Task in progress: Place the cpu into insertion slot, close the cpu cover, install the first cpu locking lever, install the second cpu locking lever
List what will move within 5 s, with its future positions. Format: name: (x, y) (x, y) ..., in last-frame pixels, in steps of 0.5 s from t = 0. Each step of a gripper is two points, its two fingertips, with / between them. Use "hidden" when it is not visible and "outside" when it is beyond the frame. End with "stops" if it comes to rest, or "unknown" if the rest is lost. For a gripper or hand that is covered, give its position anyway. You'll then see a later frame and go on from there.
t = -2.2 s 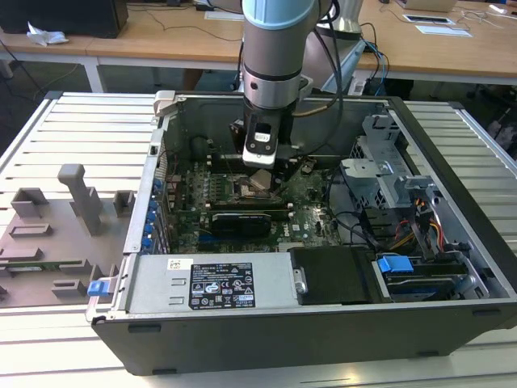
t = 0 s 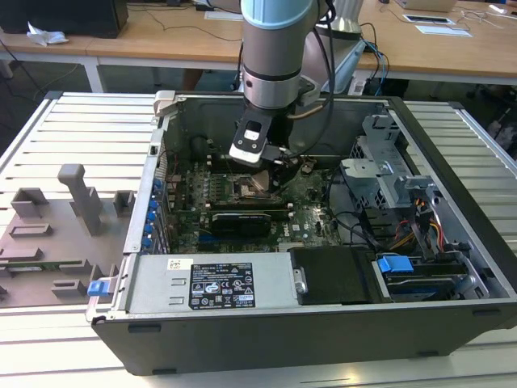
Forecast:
gripper: (273, 191)/(257, 176) (272, 191)/(258, 176) (272, 192)/(259, 177) (272, 193)/(260, 177) (270, 193)/(258, 177) (267, 193)/(255, 177) (266, 194)/(255, 178) stops

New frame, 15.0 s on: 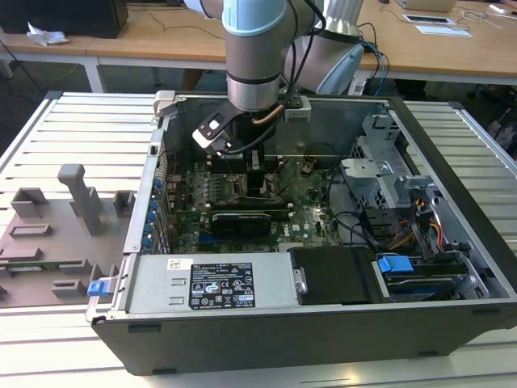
gripper: (254, 195)/(252, 179) (254, 195)/(253, 179) (254, 195)/(253, 179) (254, 196)/(253, 180) (254, 197)/(253, 180) (254, 197)/(253, 181) (254, 198)/(253, 179) (254, 194)/(253, 174) (255, 183)/(254, 170) (255, 173)/(255, 168) (255, 162)/(255, 162)

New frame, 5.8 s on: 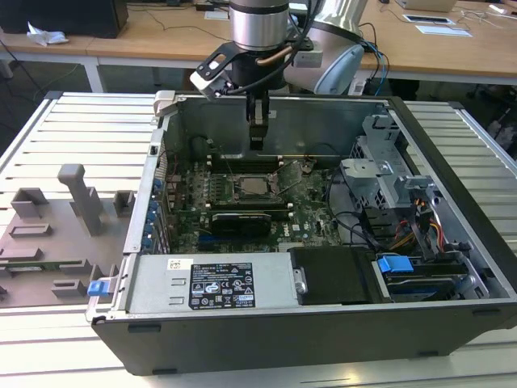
gripper: (256, 150)/(256, 150) (256, 150)/(256, 150) (256, 150)/(256, 150) (268, 151)/(268, 151) (284, 151)/(284, 151) (299, 151)/(299, 151) (314, 151)/(314, 151) (322, 151)/(322, 151) (321, 155)/(321, 154) (320, 159)/(320, 158) (319, 162)/(319, 161)

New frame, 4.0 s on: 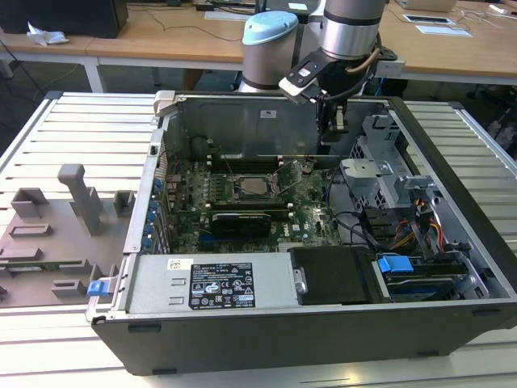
metal cpu socket cover: (287, 177) (287, 177) (287, 177) (287, 177) (287, 177) (287, 177) (284, 175) (280, 174) (276, 173) (272, 173) (268, 176)
gripper: (321, 155)/(321, 154) (320, 159)/(320, 158) (319, 162)/(319, 161) (317, 164)/(317, 164) (314, 167)/(314, 167) (309, 169)/(309, 169) (301, 170)/(301, 169) (296, 170)/(296, 169) (291, 170)/(291, 169) (284, 170)/(284, 169) (280, 170)/(280, 169)

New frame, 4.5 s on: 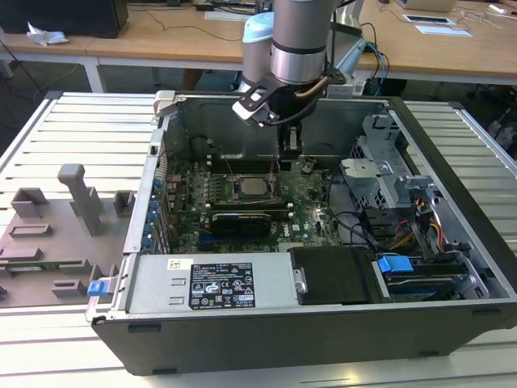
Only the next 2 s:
metal cpu socket cover: (272, 173) (268, 176) (263, 179) (259, 183) (255, 185)
gripper: (284, 170)/(284, 169) (280, 170)/(280, 169) (274, 170)/(274, 170) (269, 170)/(269, 170) (266, 170)/(266, 170)

